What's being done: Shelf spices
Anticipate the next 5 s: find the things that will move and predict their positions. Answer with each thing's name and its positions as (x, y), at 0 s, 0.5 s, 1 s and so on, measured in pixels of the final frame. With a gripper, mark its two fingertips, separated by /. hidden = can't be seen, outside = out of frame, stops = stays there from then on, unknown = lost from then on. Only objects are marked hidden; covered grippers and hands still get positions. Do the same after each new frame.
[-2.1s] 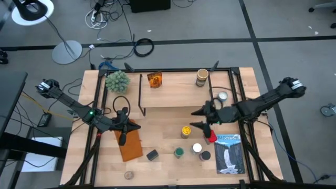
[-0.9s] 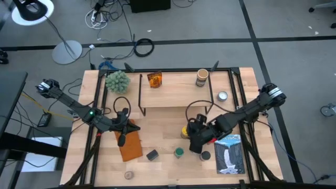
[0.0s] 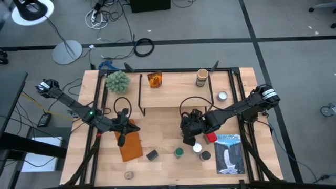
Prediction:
yellow-lidded spice jar: (185, 132) hidden hidden hidden hidden (200, 96) (203, 91) stops
robot's right gripper: (183, 134)/(187, 122) (185, 136)/(188, 127) (183, 136)/(185, 128) (184, 134)/(186, 126) (191, 120)/(193, 111) (199, 97)/(202, 89) (203, 93)/(206, 86) (201, 91)/(204, 85) (201, 92)/(205, 85) (201, 92)/(205, 84) (202, 90)/(206, 82)

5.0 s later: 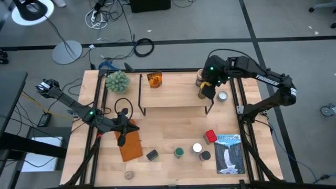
robot's right gripper: (202, 90)/(206, 82) (207, 92)/(212, 85) (207, 112)/(211, 105) (212, 131)/(218, 127) (214, 132)/(220, 128) (213, 129)/(220, 124) (209, 132)/(219, 125) (207, 136)/(215, 129) (208, 142)/(215, 136) (208, 141)/(212, 135) (205, 131)/(209, 125)

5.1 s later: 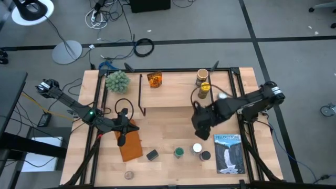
red-lidded spice container: hidden (191, 107) (187, 95) (184, 83) (183, 79) (184, 80) (184, 81) (182, 78) (184, 83) (185, 86) (185, 86)
robot's right gripper: (202, 128)/(206, 121) (193, 112)/(197, 104) (184, 93)/(185, 85) (187, 80)/(187, 73) (186, 82)/(186, 76) (186, 83)/(186, 75) (185, 84)/(186, 76) (184, 81)/(185, 73) (184, 81)/(184, 73) (181, 82)/(182, 79) (181, 83)/(181, 83)

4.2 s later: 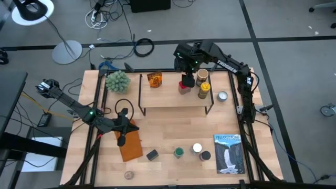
robot's right gripper: (183, 80)/(184, 73) (181, 82)/(181, 82) (184, 85)/(184, 85) (202, 115)/(202, 115) (180, 118)/(180, 118) (170, 93)/(170, 93) (177, 91)/(177, 91) (183, 87)/(183, 87) (183, 81)/(183, 81) stops

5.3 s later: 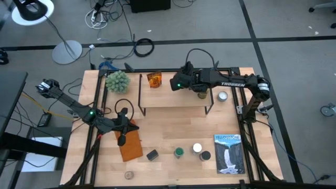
robot's left gripper: (139, 128)/(139, 129) (139, 128)/(139, 129) (139, 128)/(139, 129) (140, 128)/(140, 129) (145, 138)/(145, 138) (152, 144)/(152, 144) (155, 140)/(156, 144) (156, 139)/(157, 148) (152, 146)/(154, 154) (153, 151)/(156, 158) (152, 150)/(155, 157)
robot's right gripper: (183, 78)/(183, 78) (182, 73)/(182, 73) (185, 81)/(185, 81) (203, 113)/(203, 113) (212, 127)/(212, 127) stops

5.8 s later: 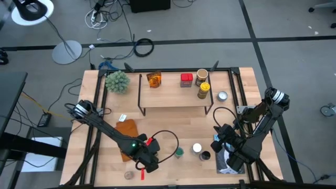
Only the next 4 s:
black rectangular spice tin: hidden hidden (179, 98) (181, 96) (183, 94) stops
robot's left gripper: (153, 150)/(155, 155) (160, 142)/(161, 147) (175, 104)/(175, 109) (180, 86)/(181, 90) (183, 88)/(183, 93) (186, 87)/(186, 91) stops

